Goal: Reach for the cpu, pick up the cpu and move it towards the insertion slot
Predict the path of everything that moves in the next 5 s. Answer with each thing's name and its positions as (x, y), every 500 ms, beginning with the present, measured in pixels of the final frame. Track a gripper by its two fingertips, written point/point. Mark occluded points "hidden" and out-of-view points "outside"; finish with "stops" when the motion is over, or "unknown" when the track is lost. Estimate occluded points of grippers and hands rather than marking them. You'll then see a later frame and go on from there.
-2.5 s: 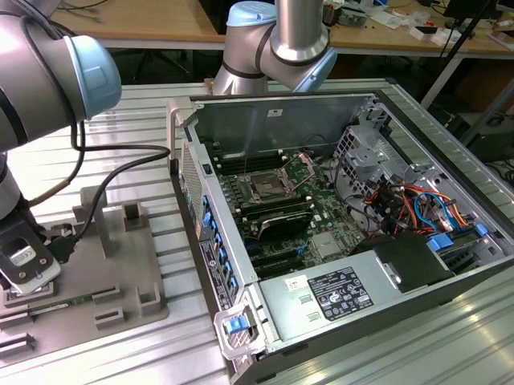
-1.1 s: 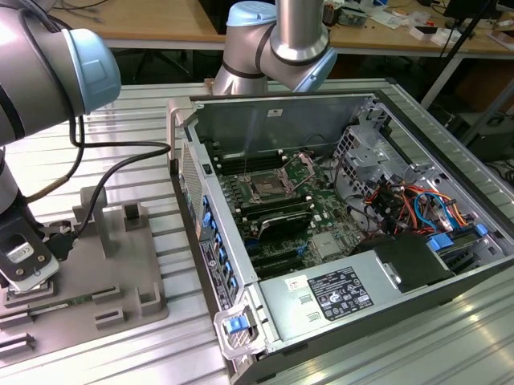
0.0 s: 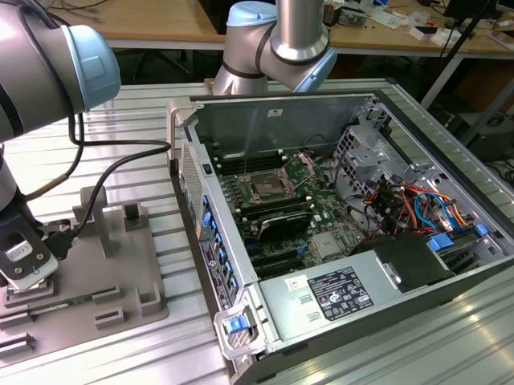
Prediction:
silver square CPU: (26, 275) (26, 275) (26, 274) (24, 273) (23, 272) (22, 271) (22, 270) (21, 269) stops
gripper: (51, 274)/(14, 282) (51, 274)/(14, 282) (50, 273)/(13, 282) (49, 272)/(12, 280) (48, 271)/(11, 279) (48, 270)/(10, 278) (47, 269)/(9, 277) (46, 268)/(8, 276) stops

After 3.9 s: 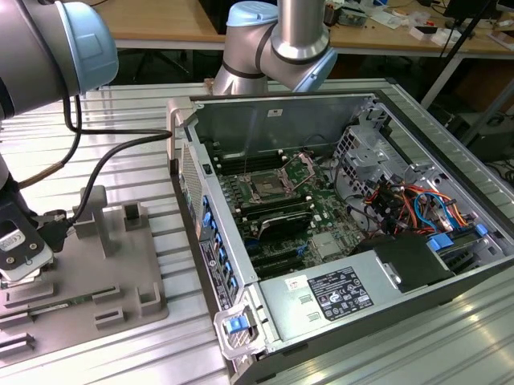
silver square CPU: (21, 269) (20, 267) (19, 266) (18, 265) (17, 264) (16, 263) (15, 261) (14, 260) stops
gripper: (46, 268)/(8, 276) (46, 267)/(8, 276) (45, 266)/(6, 274) (44, 265)/(5, 273) (43, 263)/(4, 271) (42, 262)/(2, 270) (41, 261)/(1, 269) (40, 260)/(0, 268) stops

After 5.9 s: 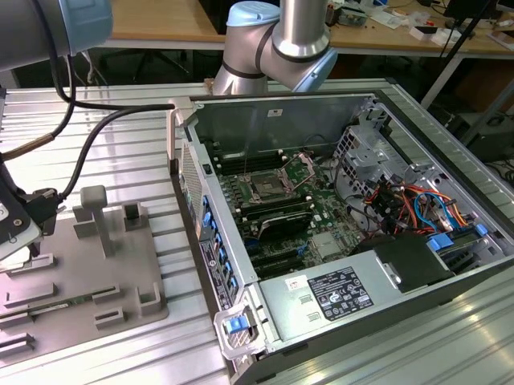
silver square CPU: (9, 254) (9, 254) (8, 253) (8, 253) (7, 251) (6, 250) (5, 248) (4, 247) (3, 246) (2, 244) (0, 240)
gripper: (37, 255)/outside (37, 255)/outside (36, 254)/outside (36, 253)/outside (35, 252)/outside (34, 251)/outside (34, 251)/outside (33, 249)/outside (32, 248)/outside (30, 245)/outside (28, 243)/outside

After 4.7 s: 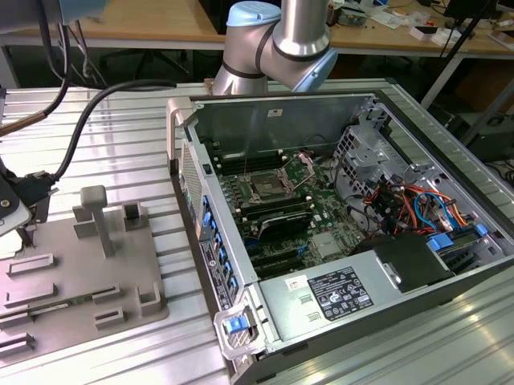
silver square CPU: (1, 243) (0, 240) (0, 239) (0, 238) (0, 238) (0, 237) (0, 237) (0, 234) (0, 232) stops
gripper: (29, 244)/outside (28, 243)/outside (27, 242)/outside (27, 241)/outside (26, 241)/outside (26, 241)/outside (25, 239)/outside (24, 238)/outside (23, 236)/outside stops

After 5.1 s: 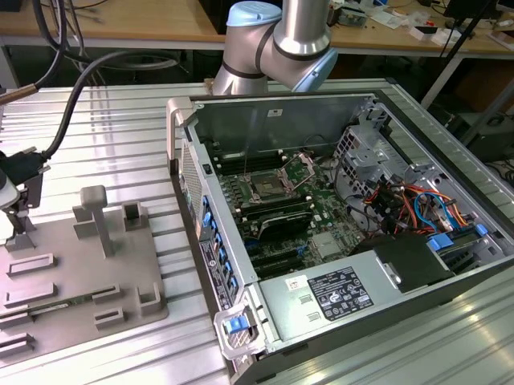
silver square CPU: (0, 229) (0, 228) (0, 227) (0, 227) (0, 226) (0, 225) (1, 224) (2, 222) (2, 220) stops
gripper: (22, 233)/outside (21, 232)/outside (20, 231)/outside (20, 231)/outside (25, 230)/outside (30, 229)/outside (29, 227)/outside (28, 225)/outside (29, 224)/outside (36, 223)/outside (40, 222)/outside

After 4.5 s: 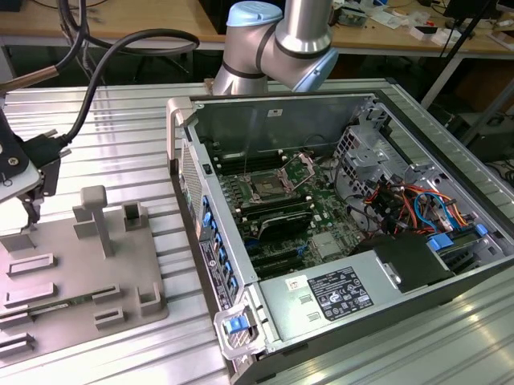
silver square CPU: (3, 219) (5, 218) (7, 217) (9, 215) (11, 211) (13, 207) (15, 203) (23, 198) (33, 193) (43, 188) (50, 185)
gripper: (36, 223)/outside (40, 222)/outside (41, 222)/outside (39, 219)/outside (42, 218)/outside (50, 217)/(4, 224) (46, 208)/outside (63, 201)/(16, 208) (73, 196)/(26, 203) (74, 193)/(26, 199) (83, 191)/(36, 197)

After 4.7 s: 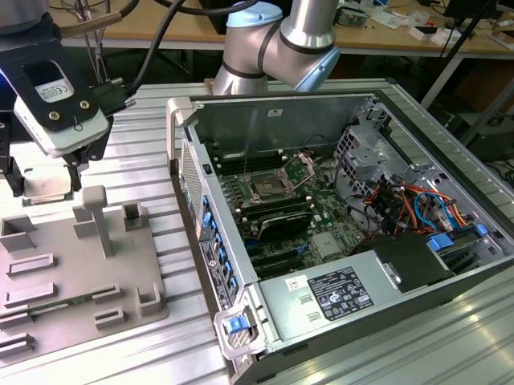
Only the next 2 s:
silver square CPU: (47, 186) (53, 185) (59, 184) (66, 183) (72, 182)
gripper: (76, 192)/(28, 199) (89, 190)/(43, 196) (98, 189)/(53, 195) stops

